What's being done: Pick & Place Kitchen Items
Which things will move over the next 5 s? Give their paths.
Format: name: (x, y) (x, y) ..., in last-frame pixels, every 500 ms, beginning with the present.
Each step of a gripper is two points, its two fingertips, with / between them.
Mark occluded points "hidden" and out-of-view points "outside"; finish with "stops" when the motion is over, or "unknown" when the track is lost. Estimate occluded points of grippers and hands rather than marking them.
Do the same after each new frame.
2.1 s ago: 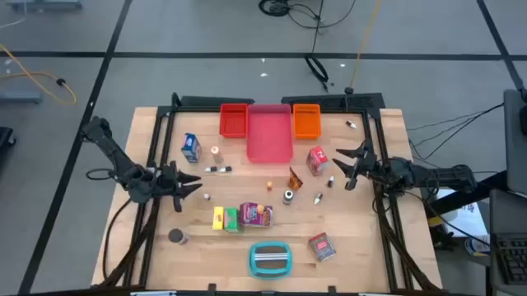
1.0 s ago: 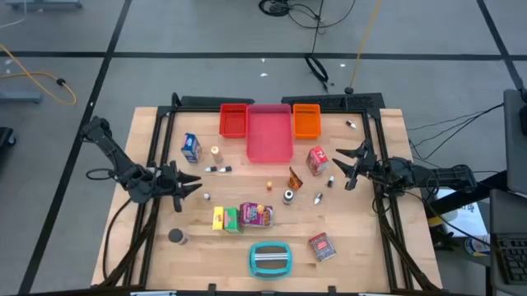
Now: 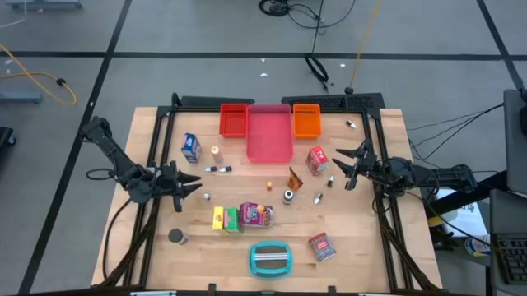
robot's right gripper: (330, 162)/(333, 154) (332, 159)/(335, 151) (331, 165)/(332, 157) (315, 189)/(315, 180) (316, 197)/(317, 188) (318, 192)/(322, 180) (318, 184)/(324, 172) (319, 181)/(327, 170) (319, 177)/(327, 167) (319, 173)/(328, 164) (317, 167)/(325, 158)

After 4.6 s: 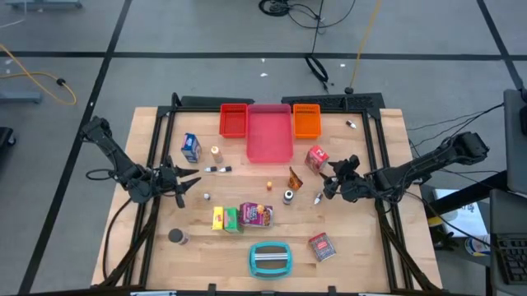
pink carton: (316, 160) (316, 158) (315, 157) (314, 156) (309, 147) (298, 128) (290, 115) (282, 108) (279, 106) (278, 110) (279, 111)
robot's left gripper: (199, 171)/(201, 178) (199, 171)/(201, 178) (199, 171)/(201, 178) (199, 171)/(201, 178) (199, 171)/(201, 178) (199, 171)/(201, 178) (199, 166)/(201, 172) (199, 163)/(202, 169) stops
robot's right gripper: (319, 173)/(328, 164) (317, 165)/(326, 156) (318, 160)/(328, 151) (318, 157)/(322, 154) (313, 148)/(315, 146) (305, 125)/(307, 123) (291, 111)/(292, 109) (285, 105)/(286, 103) (282, 104)/(283, 102) (283, 105)/(286, 100) (283, 104)/(287, 97)

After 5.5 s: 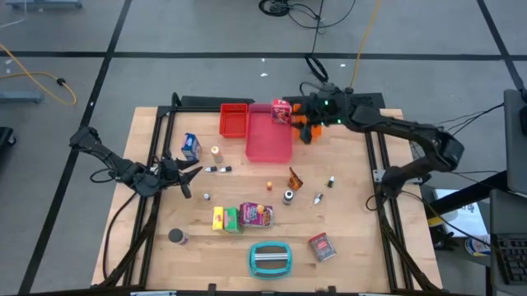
orange snack pouch: (295, 179) (295, 179) (295, 179) (295, 179) (295, 179) (296, 176) (303, 159) (309, 134) (309, 118) (307, 111) (307, 108)
robot's right gripper: (287, 126)/(290, 118) (295, 167)/(296, 158) (295, 181)/(296, 172) (296, 183)/(298, 174) (295, 182)/(298, 173) (296, 177)/(297, 177) (307, 158)/(307, 158) (315, 130)/(315, 130) (312, 115)/(312, 115) (311, 109)/(311, 109) (311, 105)/(311, 105)

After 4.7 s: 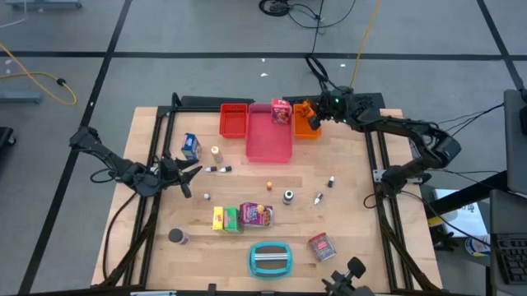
robot's right gripper: (311, 106)/(311, 106) (312, 103)/(312, 103) (312, 104)/(316, 100) (332, 112)/(338, 107) (343, 121)/(349, 118) (345, 123)/(351, 119) (345, 124)/(352, 120) (345, 122)/(352, 118) (347, 125)/(354, 120) (345, 128)/(352, 124) (349, 129)/(351, 127)

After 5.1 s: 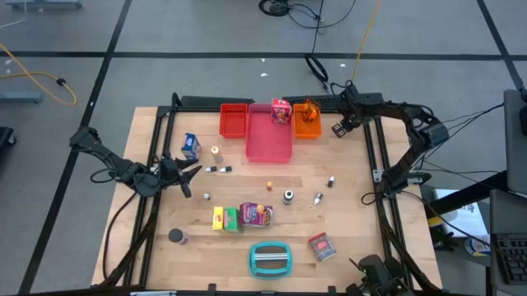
small dark bottle with white cap: hidden hidden hidden (296, 134) (290, 136) (284, 139) (283, 141) stops
robot's left gripper: (199, 160)/(202, 166) (201, 162)/(204, 168) (201, 158)/(204, 163) (203, 149)/(205, 154) (215, 147)/(217, 152) (238, 144)/(239, 150) (262, 142)/(263, 148) (273, 142)/(273, 149) (275, 140)/(275, 147) (275, 136)/(277, 148) (285, 139)/(286, 152)
robot's right gripper: (350, 128)/(351, 127) (345, 126)/(347, 124) (325, 129)/(327, 127) (303, 135)/(304, 133) (288, 140)/(288, 137) (283, 142)/(284, 139) (283, 142)/(284, 140) (283, 145)/(283, 142) stops

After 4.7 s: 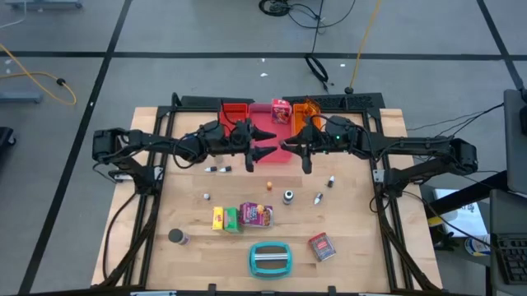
robot's left gripper: (276, 136)/(278, 148) (286, 139)/(287, 151) (286, 144)/(286, 150) (286, 145)/(286, 151) (286, 147)/(286, 153) (285, 148)/(284, 153) (285, 143)/(284, 152) (284, 145)/(284, 155) stops

